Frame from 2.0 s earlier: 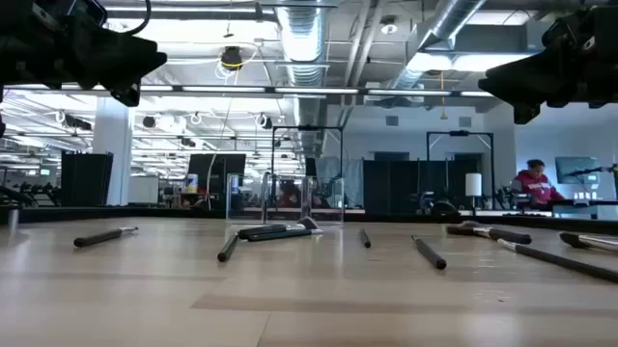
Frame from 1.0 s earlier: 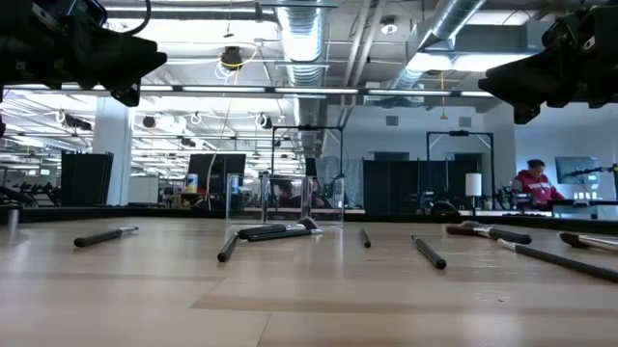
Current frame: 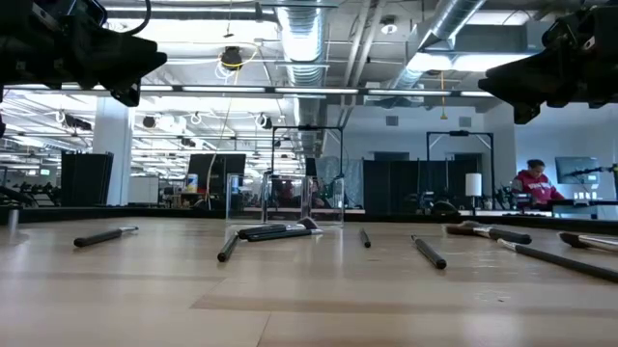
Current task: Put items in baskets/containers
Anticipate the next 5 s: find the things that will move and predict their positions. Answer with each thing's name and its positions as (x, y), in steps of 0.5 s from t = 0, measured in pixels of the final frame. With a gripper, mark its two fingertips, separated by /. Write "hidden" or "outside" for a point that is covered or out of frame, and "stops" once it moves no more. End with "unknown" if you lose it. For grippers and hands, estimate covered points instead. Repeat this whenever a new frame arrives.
thin black makeup brush: (105, 236) (105, 236) (105, 236) (105, 236) (105, 236) (105, 236) (116, 237) (144, 237) (172, 235) (199, 233) (202, 228)
thin round-tipped makeup brush: (228, 248) (228, 248) (228, 248) (228, 248) (228, 248) (228, 248) (228, 248) (230, 248) (236, 247) (242, 247) (243, 247)
slim black makeup brush: (285, 235) (285, 235) (285, 235) (285, 235) (285, 235) (285, 235) (285, 235) (289, 235) (301, 236) (313, 236) (304, 235)
robot's left gripper: (165, 60)/(157, 51) (165, 60)/(157, 51) (165, 54)/(157, 45) (166, 15)/(158, 4) (185, 113)/(173, 105) (135, 192)/(117, 184) (136, 226)/(118, 222) (162, 234)/(148, 232) (179, 247)/(171, 247) (182, 245)/(179, 245) (186, 227)/(184, 228)
robot's right gripper: (485, 77)/(478, 86) (485, 77)/(478, 86) (485, 77)/(478, 86) (485, 77)/(478, 86) (485, 77)/(478, 86) (484, 65)/(478, 76) (487, 38)/(481, 50) (487, 41)/(480, 54) (483, 9)/(474, 24) (370, 34)/(367, 47) (267, 127)/(273, 135)

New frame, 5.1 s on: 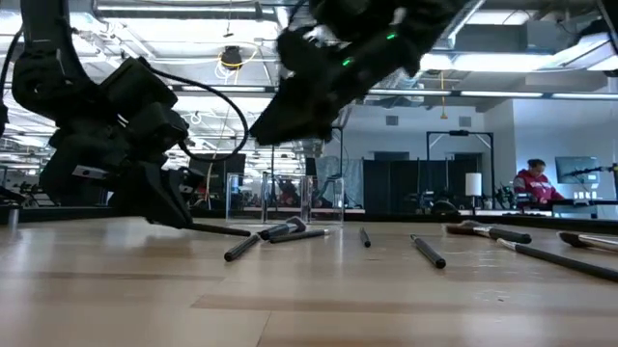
thin black makeup brush: (201, 227) (205, 225) (209, 221) (213, 219) (216, 219) (221, 216) (224, 220) (229, 219) (230, 181) hidden (334, 113)
robot's left gripper: (186, 226)/(184, 226) (190, 223)/(188, 223) (196, 219)/(193, 219) (201, 215)/(199, 215) (203, 214)/(201, 214) (204, 213)/(202, 213) (202, 219)/(198, 219) (220, 176)/(213, 175) (197, 106)/(190, 102) (189, 114)/(181, 110) (190, 112)/(182, 108)
robot's right gripper: (247, 142)/(253, 149) (213, 207)/(220, 210) (199, 221)/(207, 224) (201, 221)/(205, 223) (206, 224)/(210, 225) (209, 227)/(216, 229) (212, 228)/(213, 228) (216, 226)/(217, 227) (229, 151)/(230, 152) (302, 20)/(303, 21) (319, 123)/(319, 124)

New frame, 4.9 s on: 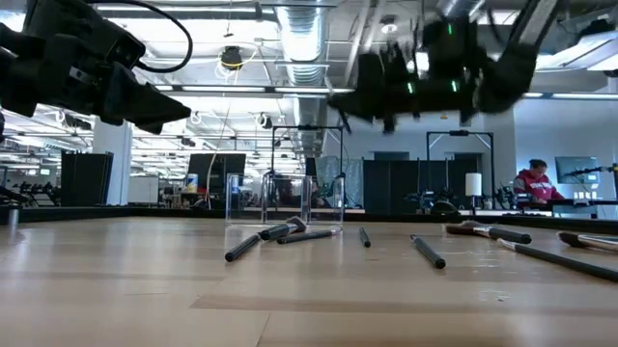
thin black makeup brush: (338, 106) (319, 141) (313, 177) (307, 189) (303, 192) stops
thin round-tipped makeup brush: (243, 247) (243, 247) (243, 247) (243, 247) (243, 247) (243, 247) (243, 247) (243, 247) (240, 248) (232, 250) (224, 253)
clear acrylic brush holder: (285, 200) (285, 200) (278, 200) (273, 200) stops
robot's left gripper: (189, 113)/(182, 109) (190, 110)/(183, 106) (190, 110)/(183, 106) (190, 110)/(183, 106) (188, 108)/(179, 103) (179, 109)/(166, 102) (243, 176)/(228, 175) (265, 224)/(254, 226) (258, 231)/(246, 232) (231, 245)/(217, 245) (203, 200)/(185, 197)
robot's right gripper: (325, 107)/(326, 108) (305, 145)/(306, 145) (303, 170)/(304, 171) (295, 169)/(299, 171) (292, 98)/(298, 105) (323, 52)/(322, 73) (318, 91)/(321, 107) (318, 92)/(321, 107) (318, 92)/(321, 106) stops

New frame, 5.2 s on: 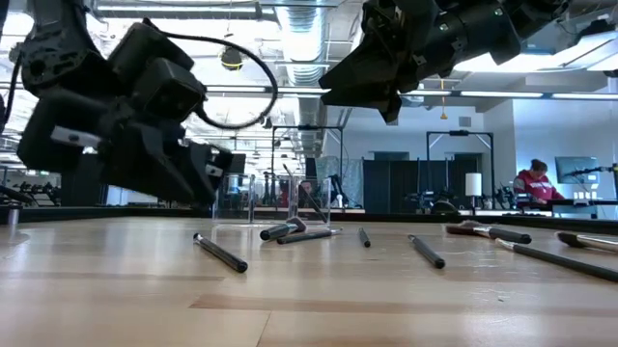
thin round-tipped makeup brush: (221, 254) (155, 256) (97, 256) (78, 249) (77, 248) (79, 246) (76, 244) (75, 244) (75, 244) (77, 241) (91, 237)
robot's left gripper: (211, 204)/(193, 203) (224, 250)/(205, 251) (185, 224)/(163, 223) (167, 223)/(140, 225) (171, 224)/(145, 226) (186, 228)/(161, 230) (200, 216)/(182, 222) (190, 181)/(174, 180) (154, 223)/(143, 224) (145, 240)/(137, 240) (170, 248)/(170, 248)
robot's right gripper: (319, 87)/(321, 100) (318, 85)/(320, 99) (320, 90)/(322, 103) (320, 89)/(321, 102) (320, 89)/(321, 102) (320, 89)/(321, 102) (320, 89)/(322, 102) (320, 88)/(321, 102) (320, 89)/(322, 102) (320, 89)/(322, 102) (319, 101)/(321, 113)

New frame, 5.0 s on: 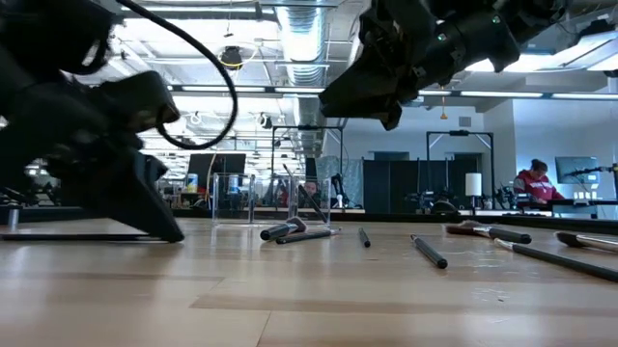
thin round-tipped makeup brush: (91, 237) (149, 186) (167, 110) (178, 45) (182, 44) (180, 47) (197, 70) (240, 123) (275, 168) (277, 182) (280, 193)
robot's left gripper: (170, 248)/(170, 248) (210, 177)/(210, 177) (230, 70)/(229, 69) outside outside outside (232, 16)/(231, 10) (228, 36)/(230, 32) stops
robot's right gripper: (319, 101)/(321, 113) (296, 122)/(298, 134) (201, 126)/(208, 135) (179, 46)/(187, 56) (178, 41)/(185, 50) (180, 43)/(181, 44) (204, 64)/(204, 64) (275, 84)/(276, 84) (273, 163)/(275, 163) (267, 163)/(274, 163) (296, 110)/(306, 115)

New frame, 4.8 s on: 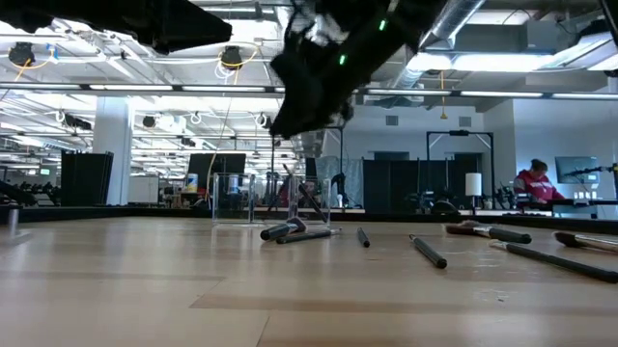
tapered brush with silver ferrule: (606, 245) (606, 245) (606, 245) (606, 245) (607, 245) (599, 239) (565, 217) (393, 109) hidden hidden hidden
large fluffy powder brush: (488, 232) (488, 232) (488, 232) (488, 232) (488, 232) (487, 232) (484, 231) (459, 231) stops
robot's left gripper: (230, 36)/(231, 32) (230, 43)/(231, 39) (231, 49)/(232, 45) (234, 56)/(236, 53) (235, 60)/(238, 58) (235, 60)/(238, 58) (239, 54)/(239, 51) (239, 53)/(239, 50) (236, 45)/(235, 41) (207, 41)/(209, 38) (214, 98)/(214, 95)
robot's right gripper: (271, 134)/(281, 136) (406, 94)/(415, 102) (585, 56)/(593, 60) (599, 153)/(611, 156) (568, 232)/(591, 223) (586, 256)/(597, 249) (543, 235)/(544, 234) (361, 86)/(362, 85) outside/(326, 0) (261, 79)/(262, 79) (239, 123)/(240, 123)

